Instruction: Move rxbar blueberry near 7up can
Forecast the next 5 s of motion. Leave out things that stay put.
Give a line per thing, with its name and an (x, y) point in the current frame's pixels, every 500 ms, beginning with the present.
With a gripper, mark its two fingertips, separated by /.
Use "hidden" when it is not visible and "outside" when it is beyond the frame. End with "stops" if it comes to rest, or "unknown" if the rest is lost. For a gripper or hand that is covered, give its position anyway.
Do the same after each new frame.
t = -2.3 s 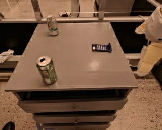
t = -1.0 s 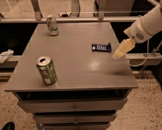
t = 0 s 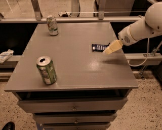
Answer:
robot gripper: (104, 53)/(118, 35) (101, 52)/(115, 37) (102, 52)/(109, 42) (103, 48)/(106, 45) (104, 45)/(105, 43) (102, 43)/(103, 41) (101, 42)/(102, 40) (100, 44)/(105, 39) (99, 50)/(115, 34) (102, 50)/(118, 36) (103, 50)/(120, 38)

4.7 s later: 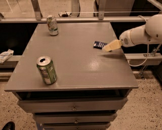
dark blue rxbar blueberry: (103, 46) (103, 46) (103, 46) (103, 46) (103, 46) (103, 46) (103, 46) (103, 45) (104, 45) (103, 40) (98, 25)
robot gripper: (103, 50)/(119, 37) (102, 50)/(120, 38) (99, 50)/(117, 39) (97, 51)/(114, 41) (96, 52)/(111, 43) (98, 50)/(109, 43) (99, 48)/(107, 43) (100, 47)/(107, 43) (102, 46)/(106, 42) (100, 41)/(104, 37) (96, 26)/(100, 21)

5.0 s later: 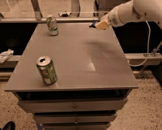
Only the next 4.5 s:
dark blue rxbar blueberry: (98, 25) (92, 24) (79, 28) (70, 30) (62, 32) (60, 33) (60, 33) (62, 38) stops
robot gripper: (96, 26)/(100, 21) (90, 26)/(94, 21) (78, 29)/(82, 25) (69, 31)/(72, 26) (60, 33)/(64, 29) (58, 34)/(62, 30) (59, 34)/(62, 30) (60, 35)/(67, 28) (67, 35)/(79, 25) (71, 35)/(86, 23)

